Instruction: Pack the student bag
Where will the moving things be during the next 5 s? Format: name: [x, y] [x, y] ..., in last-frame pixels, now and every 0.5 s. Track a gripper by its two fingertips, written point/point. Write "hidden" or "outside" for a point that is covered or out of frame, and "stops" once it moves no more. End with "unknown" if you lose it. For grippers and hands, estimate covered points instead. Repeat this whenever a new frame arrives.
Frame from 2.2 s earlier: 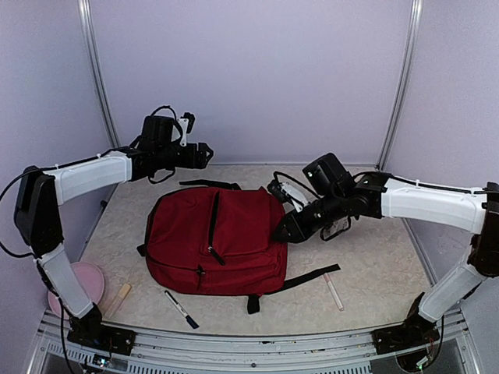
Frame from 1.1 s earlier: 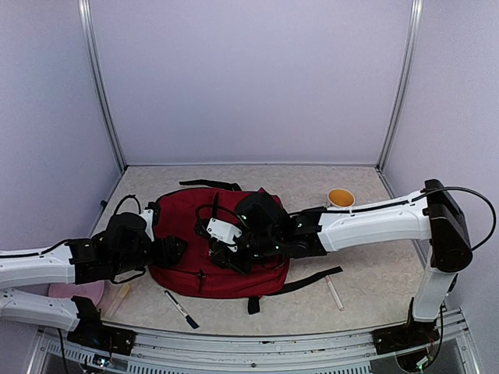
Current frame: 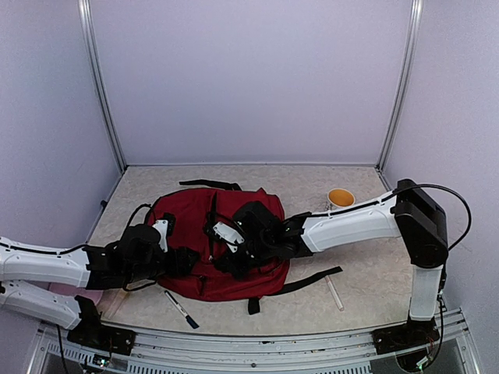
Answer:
red backpack: [218, 244] [217, 244] [217, 243] [217, 242] [216, 242] [211, 244] [207, 246] [210, 246] [210, 243] [211, 241] [211, 237]
robot's left gripper: [180, 253]/[199, 255] [183, 259]/[198, 265] [182, 251]/[208, 271] [182, 230]/[209, 247] [205, 249]/[206, 249] [196, 248]/[197, 249] [194, 257]/[194, 258] [197, 261]/[198, 262] [198, 259]/[199, 260] [214, 252]/[226, 276] [192, 181]/[217, 203]
robot's right gripper: [217, 268]/[217, 268] [206, 249]/[206, 249] [206, 238]/[206, 238] [206, 237]/[206, 237] [208, 227]/[208, 227] [202, 218]/[202, 218] [208, 198]/[208, 198] [220, 183]/[220, 183] [216, 174]/[216, 174] [213, 161]/[213, 161] [211, 158]/[211, 158]

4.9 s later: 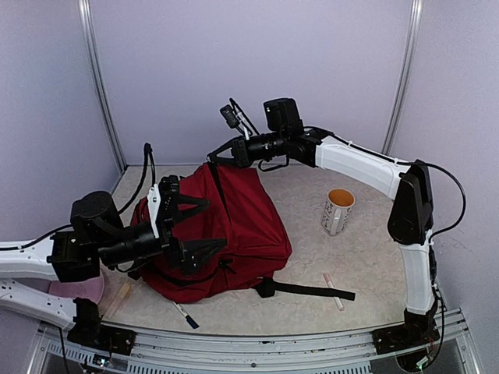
white pen with pale pink cap: [334, 291] [334, 291] [334, 291] [334, 291] [334, 291] [331, 286] [318, 265] [309, 250] [309, 251] [309, 251] [327, 274]
robot's left gripper: [210, 203]/[226, 241] [183, 187]/[211, 197] [197, 203]/[198, 203] [192, 210]/[193, 211] stops
robot's right gripper: [212, 157]/[212, 157] [210, 165]/[210, 165] [218, 170]/[218, 170] [290, 175]/[302, 172] [325, 263]/[337, 260] [328, 281]/[332, 280] [312, 259]/[312, 259] [296, 245]/[302, 242] [300, 253]/[312, 245] [300, 245]/[311, 238] [310, 261]/[321, 255]

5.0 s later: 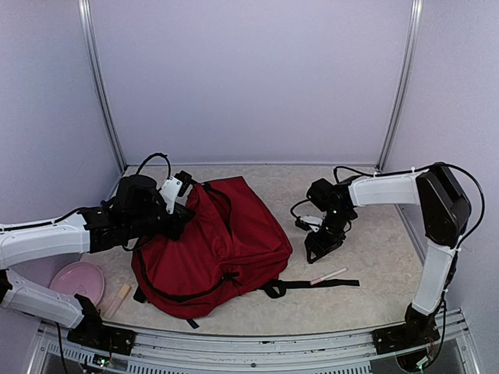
white pen with pale pink cap: [328, 276] [331, 280] [331, 281] [331, 281] [329, 265] [325, 254] [324, 252] [321, 250] [323, 239] [324, 232] [324, 234]
robot's right gripper: [310, 261]/[321, 255] [318, 260]/[331, 253] [322, 288]/[319, 269] [325, 284]/[323, 275] [326, 268]/[326, 262] [323, 256]/[325, 250] [321, 253]/[323, 251] [319, 253]/[319, 253] [309, 228]/[309, 228] [303, 227]/[309, 220] [314, 237]/[321, 229]

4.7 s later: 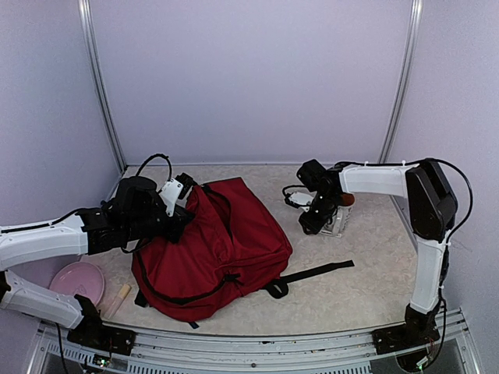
white pen with pale pink cap: [324, 231] [324, 235] [324, 237] [324, 242] [322, 238] [322, 238] [322, 241] [322, 244] [316, 237] [300, 221] [236, 198]
robot's right gripper: [307, 232]/[314, 224] [318, 238]/[323, 232] [322, 237]/[322, 236] [319, 241]/[319, 241] [314, 231]/[314, 231] [312, 243]/[319, 234] [317, 243]/[320, 238] [317, 242]/[318, 242] [315, 241]/[315, 240] [299, 215]/[299, 215] [233, 187]/[233, 187]

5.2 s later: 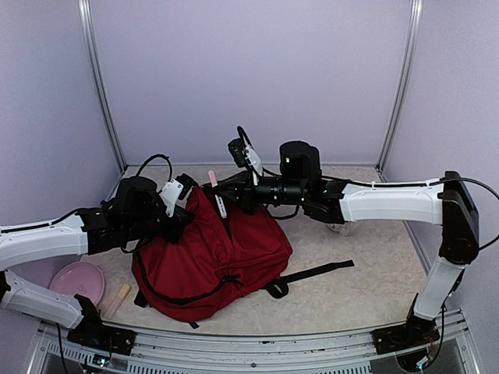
red backpack: [210, 249] [210, 250] [210, 250] [210, 250] [210, 250] [210, 250] [216, 248] [239, 244] [260, 240] stops
white pen with pale pink cap: [218, 194] [222, 211] [222, 218] [222, 219] [222, 220] [223, 222] [230, 217] [253, 209] [274, 201] [273, 203] [272, 205]
robot's left gripper: [193, 216]/[194, 216] [192, 215]/[193, 215] [192, 214]/[193, 215] [192, 214]/[193, 215] [192, 214]/[193, 215] [192, 214]/[193, 215] [195, 207]/[196, 207] [192, 189]/[218, 200] [143, 230]/[173, 223] [134, 253]/[164, 247] [157, 242]/[173, 241]
robot's right gripper: [215, 189]/[216, 188] [222, 207]/[223, 207] [221, 222]/[229, 216] [224, 205]/[236, 196] [231, 207]/[231, 207] [230, 216]/[232, 214] [241, 179]/[241, 179] [261, 172]/[261, 172] [267, 170]/[267, 170] [265, 184]/[265, 184] [264, 186]/[264, 186]

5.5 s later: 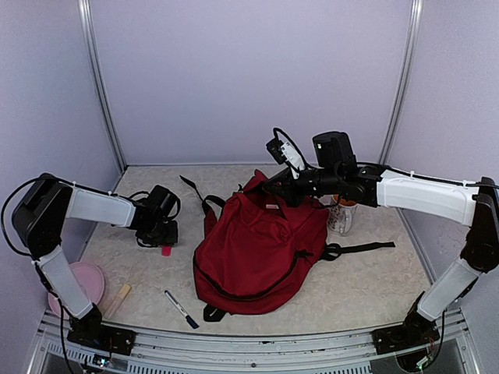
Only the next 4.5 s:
black highlighter with bright pink cap: [167, 243] [186, 210] [205, 184] [212, 185] [222, 190] hidden hidden hidden hidden hidden
robot's left gripper: [165, 240]/[172, 239] [169, 213]/[178, 213] [203, 183]/[213, 187] [209, 181]/[219, 187] [204, 181]/[232, 197] [193, 228]/[218, 237] [207, 250]/[215, 253] [209, 247]/[211, 248] [176, 217]/[200, 217] [109, 284]/[135, 273]
robot's right gripper: [264, 187]/[264, 187] [260, 184]/[266, 177] [225, 173]/[230, 161] [210, 172]/[215, 165] [212, 174]/[213, 173] [241, 194]/[242, 192] [253, 194]/[253, 192] [266, 210]/[266, 198] [251, 204]/[256, 180] [251, 224]/[253, 200]

